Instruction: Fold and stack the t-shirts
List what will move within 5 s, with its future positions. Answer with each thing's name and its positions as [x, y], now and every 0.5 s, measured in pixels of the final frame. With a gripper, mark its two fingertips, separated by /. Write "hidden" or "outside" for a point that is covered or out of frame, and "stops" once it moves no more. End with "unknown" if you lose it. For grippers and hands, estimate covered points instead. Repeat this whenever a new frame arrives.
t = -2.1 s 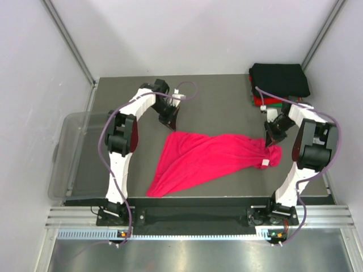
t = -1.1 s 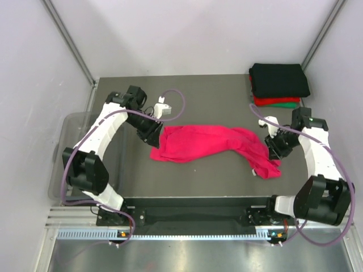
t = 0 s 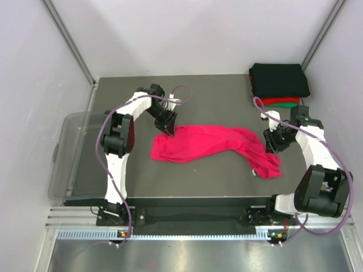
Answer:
pink t-shirt: [217, 146] [217, 146] [217, 146] [212, 143] [210, 143] [211, 146] [211, 145] [211, 138] [210, 132] [207, 145] [205, 151]
robot's left gripper: [170, 135]/[174, 136] [168, 135]/[171, 136] [171, 135]/[172, 136] [169, 122]/[169, 122] [155, 110]/[155, 110] [153, 126]/[153, 126] [152, 128]/[152, 128] [149, 107]/[149, 107] [142, 97]/[142, 97] [149, 140]/[149, 140] [154, 147]/[154, 147]
robot's right gripper: [267, 151]/[271, 149] [266, 153]/[270, 151] [266, 153]/[270, 151] [269, 147]/[274, 145] [265, 151]/[269, 147] [263, 158]/[266, 154] [262, 148]/[262, 148] [270, 113]/[270, 113] [276, 112]/[276, 112] [255, 168]/[256, 162] [251, 173]/[252, 167]

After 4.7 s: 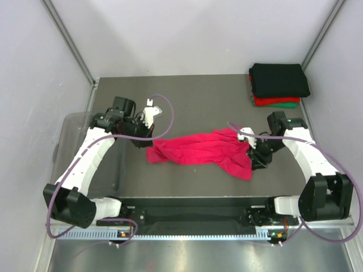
pink t-shirt: [205, 151] [205, 151] [205, 151] [207, 147] [213, 128] [225, 113] [229, 121] [219, 134] [210, 140] [204, 135] [203, 129]
robot's left gripper: [153, 145]/[153, 145] [154, 149]/[154, 149] [154, 149]/[154, 149] [153, 149]/[153, 149] [146, 100]/[146, 100] [131, 77]/[131, 77] [103, 82]/[103, 82] [115, 67]/[115, 67] [152, 101]/[152, 101] [154, 80]/[154, 80] [154, 69]/[154, 69]
robot's right gripper: [252, 169]/[253, 163] [251, 173]/[252, 168] [249, 170]/[250, 167] [256, 149]/[256, 149] [289, 103]/[289, 103] [342, 62]/[342, 62] outside [360, 52]/[360, 52] [277, 90]/[277, 90] [264, 78]/[264, 78] [262, 74]/[262, 74]

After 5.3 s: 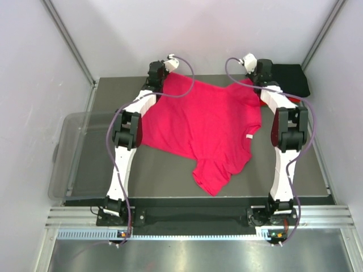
pink t-shirt: [203, 126] [201, 129] [199, 132] [197, 135] stops
robot's left gripper: [155, 68]/[155, 68] [154, 81]/[154, 81] [146, 82]/[146, 82] [147, 90]/[147, 90] [147, 95]/[147, 95] [144, 104]/[144, 104] [137, 97]/[145, 102] [152, 100]/[152, 100] stops
robot's right gripper: [260, 77]/[260, 77] [256, 84]/[256, 84] [257, 100]/[257, 100] [255, 115]/[255, 115] [251, 120]/[251, 120] [246, 132]/[246, 132] [240, 139]/[244, 135] [228, 131]/[231, 127] [227, 130]/[228, 129] [224, 127]/[224, 127] [213, 137]/[215, 134]

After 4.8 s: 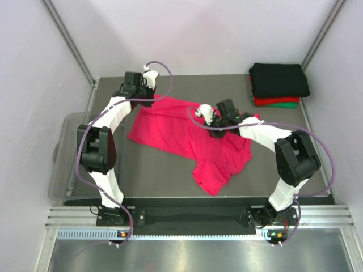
robot's left gripper: [154, 102]/[154, 102] [154, 100]/[154, 100] [154, 101]/[154, 101] [155, 102]/[155, 102] [155, 102]/[155, 102] [155, 103]/[155, 103] [154, 104]/[154, 104] [156, 93]/[158, 94] [158, 101]/[161, 102] [153, 102]/[156, 103] [150, 98]/[153, 99]
robot's right gripper: [211, 135]/[212, 133] [228, 126]/[230, 124] [227, 129]/[229, 127] [228, 127]/[229, 126] [227, 132]/[229, 130] [227, 132]/[227, 132] [217, 136]/[219, 134] [224, 127]/[227, 124] [252, 117]/[256, 116] [255, 120]/[258, 118] [264, 121]/[268, 120]

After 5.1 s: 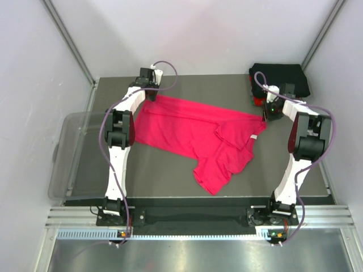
robot's left gripper: [150, 98]/[153, 99] [148, 84]/[151, 85] [150, 106]/[153, 107] [150, 127]/[152, 128] [150, 132]/[152, 133] [149, 133]/[151, 133] [148, 126]/[149, 126] [147, 127]/[147, 127] [147, 130]/[148, 131] [152, 91]/[158, 93] [149, 100]/[155, 101]
robot's right gripper: [264, 121]/[268, 120] [273, 119]/[277, 117] [270, 139]/[275, 137] [265, 134]/[268, 133] [269, 132]/[271, 131] [275, 126]/[276, 126] [281, 124]/[285, 123] [245, 141]/[247, 138] [224, 168]/[224, 164] [236, 132]/[240, 127] [252, 126]/[257, 123]

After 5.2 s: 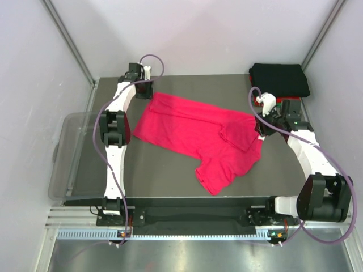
robot's left gripper: [147, 99]/[153, 99] [154, 99]/[156, 99] [155, 99]/[155, 99] [155, 99]/[155, 99] [153, 101]/[153, 101] [147, 96]/[152, 97] [150, 106]/[152, 106] [150, 129]/[152, 129] [149, 134]/[150, 135] [146, 139]/[147, 139] [142, 139]/[143, 139]
robot's right gripper: [256, 129]/[261, 126] [264, 129]/[270, 127] [266, 123]/[272, 122] [270, 123]/[270, 123] [271, 114]/[271, 114] [273, 119]/[278, 118] [271, 136]/[275, 134] [263, 150]/[266, 148] [263, 149]/[263, 149] [267, 151]/[267, 151] [270, 152]/[271, 152]

